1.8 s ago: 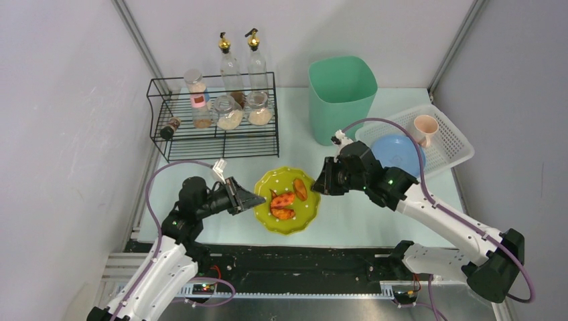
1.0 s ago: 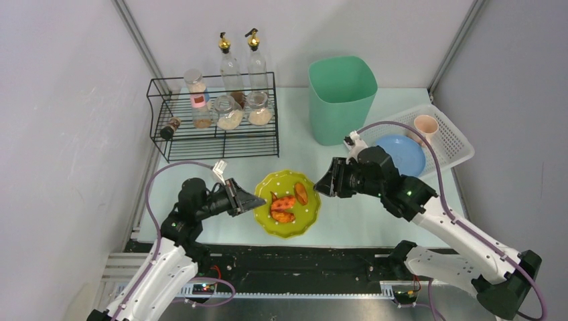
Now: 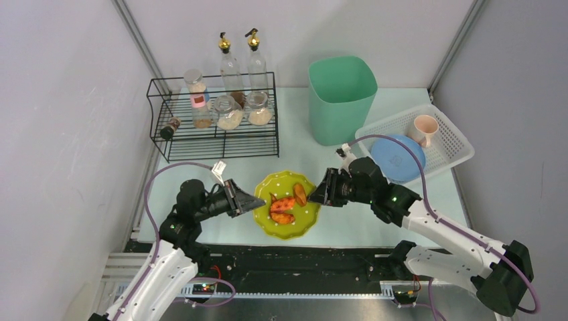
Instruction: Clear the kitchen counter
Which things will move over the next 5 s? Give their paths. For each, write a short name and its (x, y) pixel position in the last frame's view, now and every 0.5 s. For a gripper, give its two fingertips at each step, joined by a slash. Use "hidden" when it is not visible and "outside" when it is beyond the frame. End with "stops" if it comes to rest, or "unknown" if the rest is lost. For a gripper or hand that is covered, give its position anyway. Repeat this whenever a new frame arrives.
green dotted plate: (287, 205) (286, 206) (290, 203) (299, 185) (311, 151) (329, 106) (347, 69) (358, 65) (356, 61) (347, 44) (354, 40)
red-orange spotted food piece: (283, 204) (283, 205) (287, 202) (296, 184) (308, 149) (325, 105) (339, 72) (349, 73) (349, 76) (338, 66) hidden
orange chicken wing piece: (281, 217) (282, 218) (285, 215) (293, 197) (303, 162) (318, 117) (332, 82) (343, 83) (347, 85) (340, 74) hidden
oval orange-brown food piece: (300, 194) (300, 195) (304, 194) (315, 178) (329, 148) (345, 107) (360, 73) (364, 76) (359, 80) (350, 69) hidden
robot's left gripper: (263, 202)/(264, 202) (263, 203)/(264, 202) (262, 202)/(267, 199) (261, 202)/(266, 199) (252, 185)/(259, 186) (243, 186)/(255, 188) stops
robot's right gripper: (308, 198)/(312, 199) (310, 199)/(311, 199) (313, 199)/(314, 199) (324, 187)/(325, 188) (335, 163)/(337, 164) (352, 115)/(354, 116) (372, 71)/(374, 73) (380, 72)/(382, 74) (379, 62)/(382, 62) (369, 40)/(373, 39) (366, 38)/(369, 37)

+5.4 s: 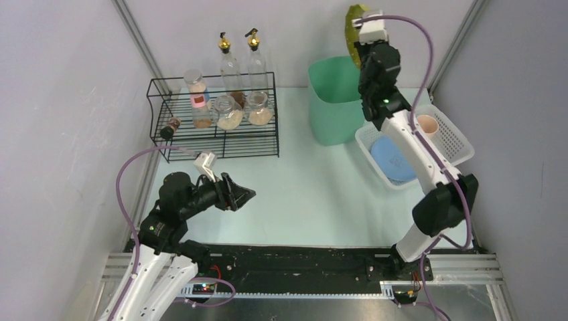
green dotted plate: (359, 38) (431, 50) (430, 124) (417, 141) (407, 150) (402, 151) (400, 151) (399, 155) stops
robot's right gripper: (381, 37)/(384, 36) (455, 59)/(459, 60) (450, 133)/(453, 136) (430, 158)/(432, 160) (426, 156)/(428, 158) (418, 162)/(420, 164) (414, 153)/(421, 163) (414, 152)/(426, 165) (416, 150)/(431, 161) (388, 120)/(411, 129) (327, 153)/(354, 145)

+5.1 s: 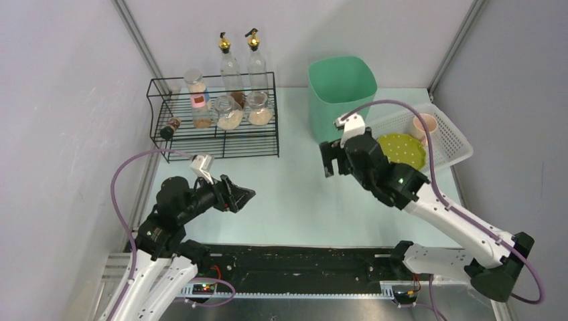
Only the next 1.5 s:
robot's left gripper: (238, 187)/(254, 191) (236, 186)/(253, 190) (231, 185)/(249, 194) (224, 184)/(243, 194)
robot's right gripper: (325, 157)/(353, 147) (334, 176)/(361, 162) (355, 177)/(384, 166) (359, 182)/(387, 173)

